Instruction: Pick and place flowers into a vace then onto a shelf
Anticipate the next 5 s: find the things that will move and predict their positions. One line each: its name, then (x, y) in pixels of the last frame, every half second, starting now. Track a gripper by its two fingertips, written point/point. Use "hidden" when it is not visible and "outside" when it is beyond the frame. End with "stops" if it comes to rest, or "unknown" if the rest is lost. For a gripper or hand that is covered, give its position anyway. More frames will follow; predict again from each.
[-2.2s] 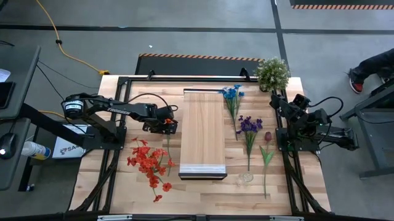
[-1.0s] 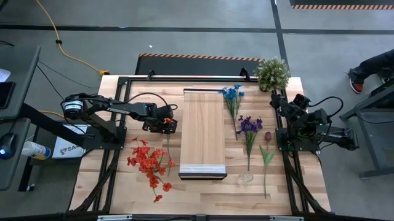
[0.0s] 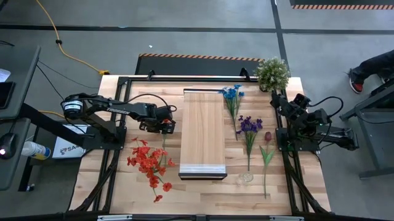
orange tulip: (165, 145) (165, 145) (163, 142) (162, 132) (164, 116) (162, 99) (160, 82) (155, 70) (150, 78) (144, 100) (131, 132)
robot's left gripper: (157, 132)/(164, 133) (157, 131)/(165, 132) (158, 131)/(160, 131) (160, 130)/(161, 130) (164, 116)/(165, 116) (162, 96)/(164, 96) (158, 73)/(159, 74) (155, 62)/(156, 62) (155, 71)/(156, 71) (149, 99)/(149, 100) (135, 136)/(135, 138)

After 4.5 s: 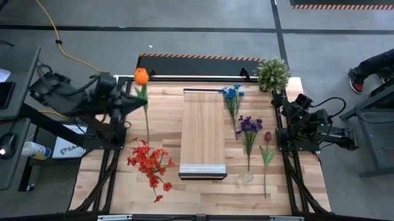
orange tulip: (143, 102) (130, 134) (116, 166) (114, 175) (113, 184) (116, 186) (122, 182) (128, 179) (130, 177) (133, 176) (135, 174)
robot's left gripper: (148, 101)/(148, 102) (134, 138)/(134, 140) (125, 166)/(125, 168) (118, 183)/(118, 186) (122, 188)/(122, 190) (124, 184)/(124, 186) (129, 188)/(129, 191) (134, 177)/(134, 178) (136, 175)/(136, 177) (138, 175)/(138, 177) (139, 174)/(140, 176)

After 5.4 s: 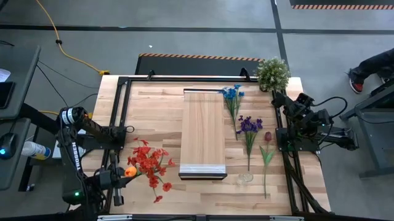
orange tulip: (138, 173) (138, 174) (139, 175) (139, 175) (140, 174) (137, 177) (135, 181) stops
robot's left gripper: (141, 172)/(141, 174) (142, 174)/(142, 176) (141, 172)/(142, 178) (142, 172)/(142, 177) (142, 171)/(143, 177) (141, 167)/(143, 181) (140, 166)/(144, 182) (138, 170)/(140, 187) (135, 172)/(138, 188) (128, 180)/(130, 197) (116, 193)/(116, 211)

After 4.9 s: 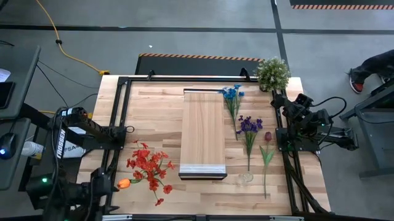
robot's left gripper: (119, 191)/(119, 209) (112, 194)/(106, 215) (115, 157)/(107, 181) (121, 114)/(121, 135) (134, 93)/(139, 111) (131, 86)/(140, 98) (127, 91)/(136, 99) stops
robot's right gripper: (282, 100)/(273, 94) (282, 100)/(274, 94) (281, 101)/(275, 93) (278, 89)/(278, 81) (258, 83)/(264, 77) (248, 84)/(257, 78) (247, 94)/(257, 88) (247, 102)/(256, 96) (238, 110)/(246, 107) (235, 111)/(243, 109) (232, 113)/(240, 111)

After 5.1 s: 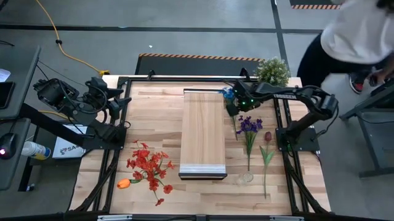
robot's right gripper: (232, 113)/(240, 110) (231, 114)/(239, 112) (231, 113)/(239, 111) (230, 113)/(238, 111) (231, 112)/(240, 110) (234, 112)/(241, 110) (235, 112)/(239, 111) (231, 111)/(232, 111) (231, 107)/(231, 107) (229, 107)/(230, 107) (230, 111)/(230, 111)

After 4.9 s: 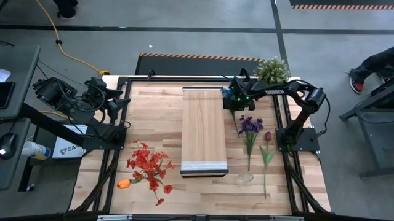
blue flower bunch: (233, 105) (233, 107) (235, 104) (242, 91) (249, 79) (250, 82) (250, 95) (252, 112) (260, 132) (267, 148) (268, 153)
robot's left gripper: (124, 92)/(132, 100) (124, 94)/(132, 102) (124, 95)/(132, 103) (124, 95)/(132, 103) (125, 97)/(132, 105) (125, 98)/(132, 106) (125, 102)/(132, 109) (125, 103)/(132, 109) (126, 105)/(134, 111) stops
robot's right gripper: (230, 110)/(231, 110) (230, 112)/(230, 112) (233, 108)/(233, 108) (238, 95)/(239, 96) (241, 84)/(241, 84) (242, 90)/(242, 90) (240, 107)/(240, 107) (243, 126)/(243, 126) (251, 145)/(251, 145) (253, 157)/(253, 156) (251, 160)/(251, 160)

